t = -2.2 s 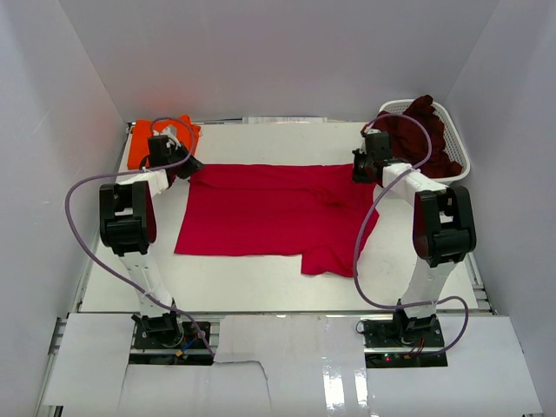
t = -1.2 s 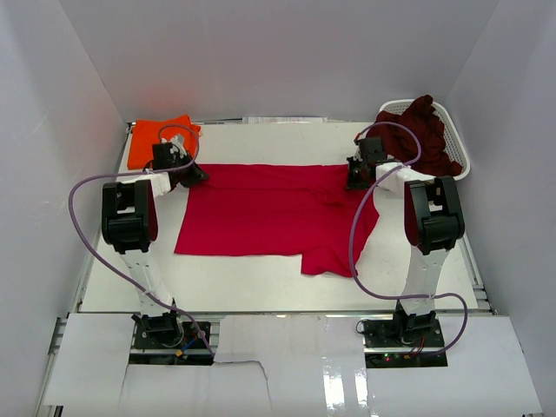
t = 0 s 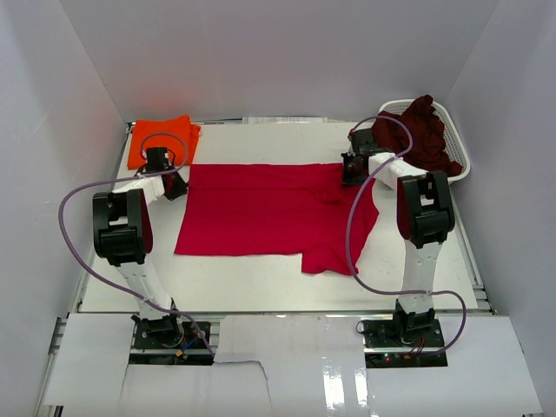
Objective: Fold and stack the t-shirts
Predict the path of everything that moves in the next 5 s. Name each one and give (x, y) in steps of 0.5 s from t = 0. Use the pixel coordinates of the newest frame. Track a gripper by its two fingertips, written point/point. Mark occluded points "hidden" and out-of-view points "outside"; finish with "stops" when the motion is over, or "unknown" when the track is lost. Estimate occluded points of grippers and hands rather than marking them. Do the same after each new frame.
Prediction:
robot's left gripper: (184, 192)/(184, 192) (178, 193)/(178, 193) (188, 173)/(188, 173) (265, 133)/(265, 133) (302, 159)/(302, 159) (315, 165)/(315, 165) (313, 177)/(313, 177) stops
robot's right gripper: (345, 186)/(345, 186) (342, 175)/(342, 175) (344, 177)/(344, 177) (355, 151)/(355, 151) (329, 180)/(350, 174) (319, 194)/(331, 185) (317, 199)/(324, 192) (315, 199)/(321, 192) (320, 194)/(323, 190) (318, 193)/(318, 193) (308, 193)/(308, 193)

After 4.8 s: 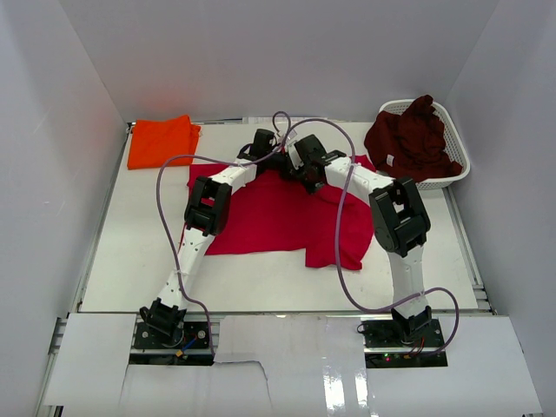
robot's left gripper: (312, 180)/(312, 180) (312, 180)/(312, 180) (311, 180)/(311, 180) (309, 162)/(309, 162) (272, 192)/(272, 192) (271, 219)/(271, 219) (269, 226)/(269, 226) (271, 232)/(271, 232) (279, 226)/(279, 226) (303, 224)/(303, 224) (322, 237)/(322, 237)
robot's right gripper: (311, 190)/(311, 190) (305, 203)/(314, 197) (313, 203)/(326, 196) (332, 206)/(348, 203) (343, 232)/(362, 231) (348, 241)/(360, 241) (345, 235)/(355, 236) (343, 225)/(354, 226) (344, 221)/(364, 222) (352, 255)/(372, 257) (350, 261)/(367, 264)

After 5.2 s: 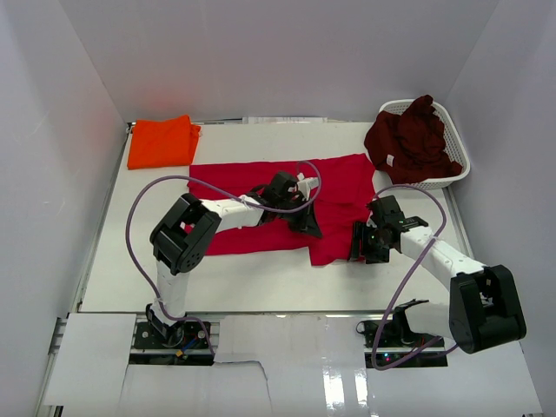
robot's right gripper: (349, 259)/(366, 261) (351, 259)/(368, 262) (357, 257)/(357, 257) (342, 263)/(343, 263) (341, 246)/(352, 254) (342, 245)/(352, 254) (346, 256)/(356, 264) (346, 258)/(355, 267) (347, 252)/(355, 261) stops

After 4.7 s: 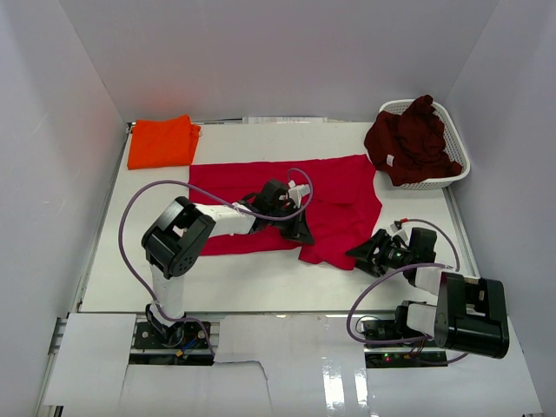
robot's right gripper: (346, 252)/(352, 261) (344, 253)/(348, 262) (343, 251)/(346, 259) (342, 254)/(344, 263) (340, 262)/(343, 270) (338, 264)/(340, 272) (340, 261)/(340, 261) (340, 255)/(342, 262) (346, 261)/(355, 268) (341, 271)/(350, 275) (340, 275)/(348, 278)

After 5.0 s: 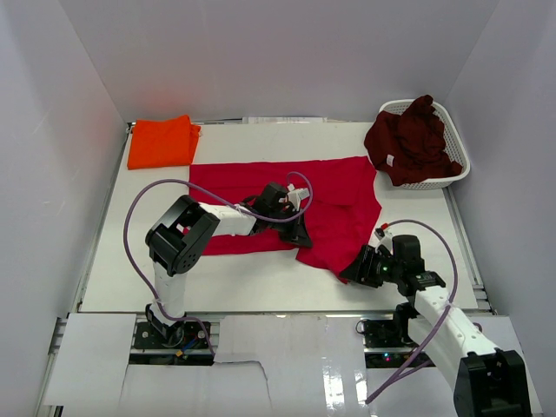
robot's left gripper: (313, 246)/(313, 246) (313, 246)/(313, 246) (312, 246)/(312, 246) (298, 202)/(302, 202) (218, 224)/(236, 221) (177, 232)/(190, 218) (173, 247)/(183, 229) (175, 260)/(184, 240) (181, 258)/(186, 243) (182, 251)/(184, 246) (185, 247)/(185, 247)
robot's right gripper: (339, 275)/(348, 278) (338, 278)/(344, 280) (340, 281)/(340, 281) (339, 272)/(339, 272) (333, 254)/(333, 254) (331, 244)/(331, 244) (328, 238)/(328, 238) (330, 237)/(330, 237) (331, 237)/(331, 237) (333, 237)/(333, 237) (336, 229)/(336, 229)

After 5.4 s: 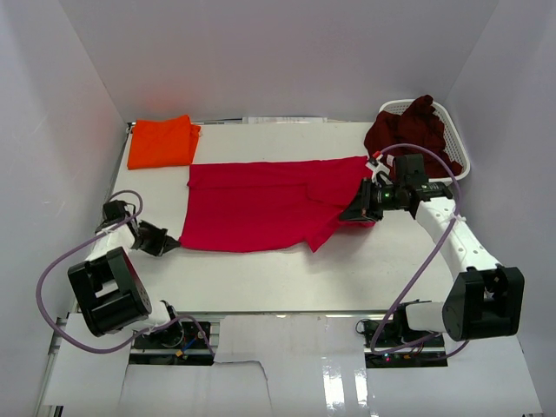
red t-shirt: (279, 202) (279, 200) (280, 198) (282, 194) (283, 191) stops
robot's left gripper: (179, 243)/(179, 243) (176, 231)/(176, 231) (179, 224)/(179, 224) (179, 211)/(179, 211) (177, 205)/(177, 205) (180, 197)/(180, 197) (182, 194)/(182, 194) (183, 188)/(183, 188) (186, 184)/(186, 184) stops
robot's right gripper: (339, 218)/(339, 218) (343, 211)/(343, 211) (351, 205)/(351, 205) (355, 192)/(355, 192) (358, 184)/(358, 184) (358, 179)/(358, 179) (357, 179)/(357, 179) (357, 176)/(357, 176) stops

